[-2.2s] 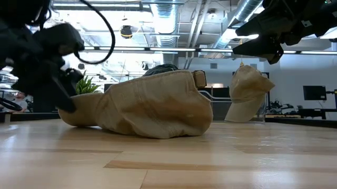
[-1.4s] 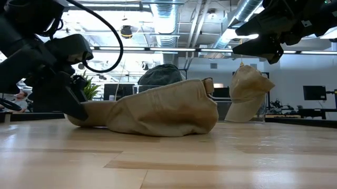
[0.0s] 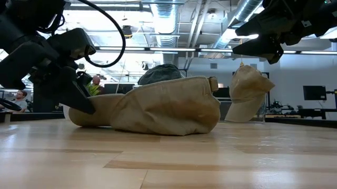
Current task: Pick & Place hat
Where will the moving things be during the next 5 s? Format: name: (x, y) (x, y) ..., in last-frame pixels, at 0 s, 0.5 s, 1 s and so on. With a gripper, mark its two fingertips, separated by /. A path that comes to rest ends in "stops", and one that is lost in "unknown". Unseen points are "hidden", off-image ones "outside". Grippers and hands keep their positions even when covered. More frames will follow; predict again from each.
tan baseball cap: (151, 107) (154, 100) (161, 88) (172, 71) (174, 66) (174, 65) (165, 63) (161, 45) (164, 34) (165, 33) (160, 35)
robot's left gripper: (96, 111)/(92, 111) (103, 101)/(102, 101) (111, 86)/(110, 86) (116, 62)/(115, 62) (118, 56)/(118, 56) (118, 56)/(118, 55) (117, 52)/(117, 52) (113, 15)/(112, 15) (115, 11)/(114, 11) stops
robot's right gripper: (236, 34)/(233, 50) (236, 34)/(233, 50) (236, 34)/(233, 50) (236, 34)/(233, 50) (232, 36)/(232, 50) (219, 47)/(221, 51) (195, 48)/(198, 47) (180, 43)/(183, 42) (170, 36)/(173, 37) (176, 40)/(177, 41) (173, 51)/(173, 51)

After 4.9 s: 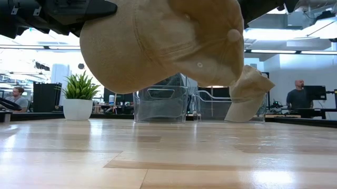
tan baseball cap: (163, 35) (148, 37) (155, 33) (159, 34) (162, 34) (162, 33) (162, 30) (161, 27) (160, 24) stops
robot's left gripper: (114, 11)/(114, 10) (113, 11)/(112, 10) (109, 10)/(108, 10) (106, 8)/(105, 8) (105, 9)/(104, 8) outside outside outside (107, 1)/outside stops
robot's right gripper: (176, 47)/(176, 47) (141, 53)/(141, 53) (146, 31)/(146, 31) (179, 8)/(179, 8) outside (222, 25)/(222, 25) (203, 62)/(203, 62) (145, 51)/(145, 51) (148, 48)/(148, 48) (152, 50)/(152, 50) (155, 48)/(155, 48)

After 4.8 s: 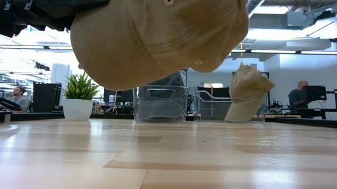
tan baseball cap: (158, 24) (162, 24) (163, 23) (162, 15) (161, 8) hidden hidden hidden hidden hidden hidden
robot's left gripper: (107, 1)/(106, 0) (107, 1)/outside outside outside outside outside outside outside outside outside outside
robot's right gripper: (154, 48)/(154, 48) (164, 44)/(164, 44) (201, 35)/(201, 35) (223, 28)/(223, 28) (236, 22)/(236, 22) (241, 1)/(241, 1) outside outside outside outside outside

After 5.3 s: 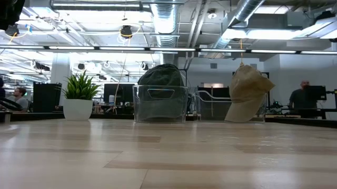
tan baseball cap: hidden hidden hidden hidden hidden (82, 0) hidden (108, 0) (153, 0) (201, 0) (216, 15)

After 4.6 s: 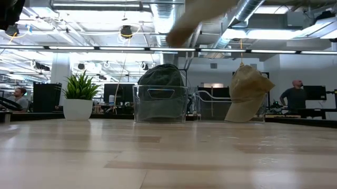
tan baseball cap: (211, 0) (217, 18) (226, 39) (226, 48) (227, 53) (225, 68) (225, 70) (232, 72) (235, 75) (235, 76) (234, 84)
robot's right gripper: outside outside (216, 11)/(216, 11) (218, 26)/(218, 26) (219, 30)/(219, 30) (213, 48)/(213, 48) (216, 50)/(216, 50) (222, 52)/(222, 52) (225, 53)/(225, 53) (226, 56)/(226, 56) (222, 64)/(222, 64)

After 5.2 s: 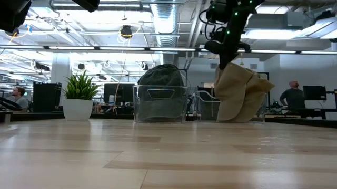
robot's right gripper: (221, 69)/(221, 69) (227, 70)/(227, 70) (230, 71)/(233, 71) (225, 71)/(230, 71) (221, 70)/(224, 71) (219, 70)/(220, 70) (218, 70)/(219, 71) (217, 70)/(221, 71) (222, 54)/(227, 57) (246, 48)/(247, 48) (239, 50)/(239, 50)

